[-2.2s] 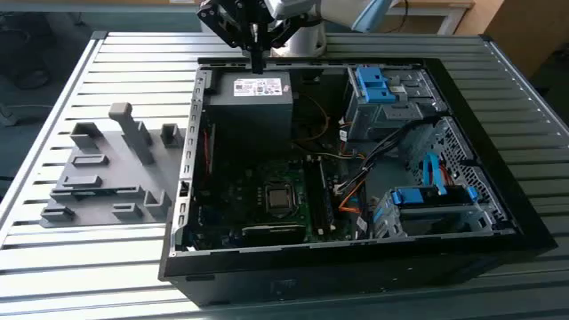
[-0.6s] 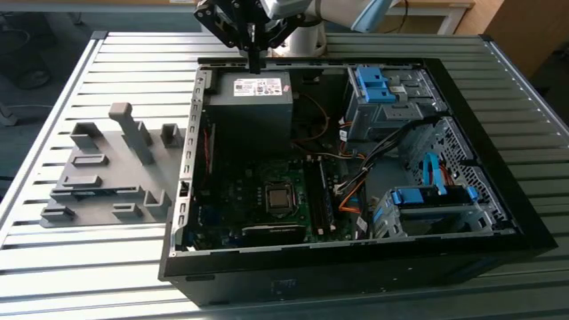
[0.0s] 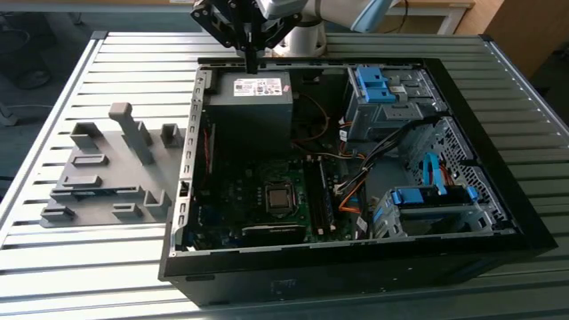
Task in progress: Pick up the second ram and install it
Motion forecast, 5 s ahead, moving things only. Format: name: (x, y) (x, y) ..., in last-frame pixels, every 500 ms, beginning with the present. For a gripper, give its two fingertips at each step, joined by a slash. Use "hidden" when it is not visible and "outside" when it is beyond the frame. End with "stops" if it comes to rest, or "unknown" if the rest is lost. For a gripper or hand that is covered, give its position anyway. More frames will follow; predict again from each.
gripper: (253, 72)/(252, 72) (250, 72)/(250, 72) (248, 72)/(248, 72) (246, 72)/(246, 72) (245, 72)/(244, 72) (243, 72)/(242, 72) (241, 72)/(240, 72) (239, 72)/(239, 72) (238, 72)/(237, 72) stops

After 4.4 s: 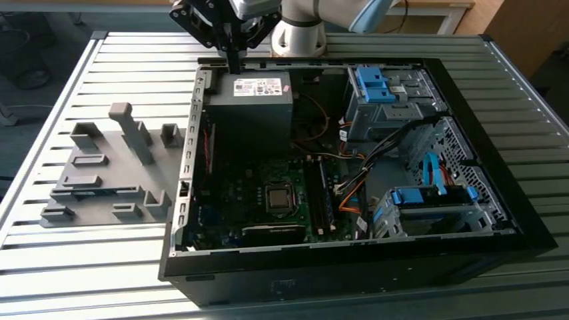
gripper: (236, 72)/(236, 72) (235, 72)/(234, 72) (233, 72)/(233, 72) (231, 72)/(231, 72) (229, 72)/(229, 72) (228, 72)/(228, 72) (227, 72)/(226, 72) (226, 72)/(225, 72) stops

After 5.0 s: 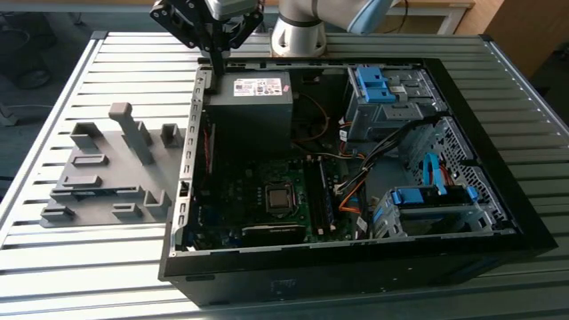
gripper: (221, 72)/(221, 72) (219, 73)/(219, 73) (217, 73)/(217, 73) (215, 73)/(215, 73) (213, 73)/(212, 73) (210, 73)/(210, 73) (208, 73)/(208, 73) (206, 73)/(205, 73) (204, 73)/(203, 73) (201, 73)/(201, 73) (199, 73)/(198, 73)

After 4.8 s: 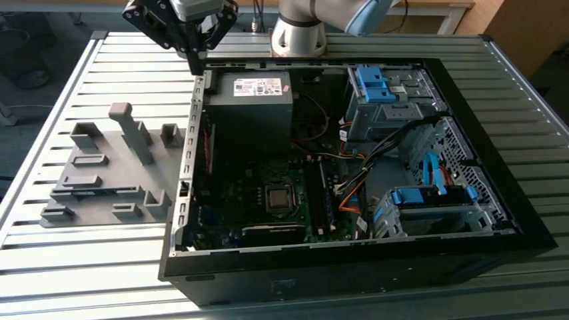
gripper: (200, 73)/(199, 73) (197, 73)/(196, 73) (194, 74)/(194, 74) (193, 74)/(192, 74) (191, 74)/(190, 74) (189, 74)/(188, 74) (187, 74)/(186, 74) (185, 74)/(184, 74) (182, 74)/(182, 74) stops

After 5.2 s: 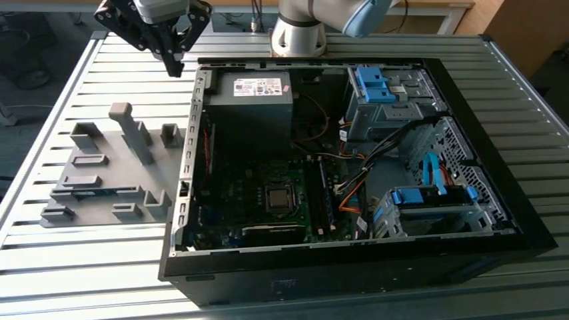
gripper: (178, 75)/(177, 75) (176, 75)/(175, 75) (173, 75)/(173, 75) (171, 75)/(171, 75) (169, 75)/(169, 75) (168, 75)/(167, 75) (166, 76)/(165, 76) (163, 76)/(162, 76) (161, 76)/(160, 76) stops

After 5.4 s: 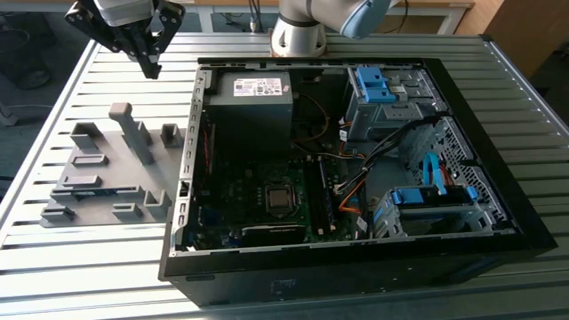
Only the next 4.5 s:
gripper: (155, 76)/(155, 76) (154, 76)/(153, 76) (152, 77)/(152, 77) (150, 77)/(150, 77) (149, 77)/(148, 77) (147, 77)/(146, 77) (145, 77)/(144, 77) (143, 78)/(143, 78) stops

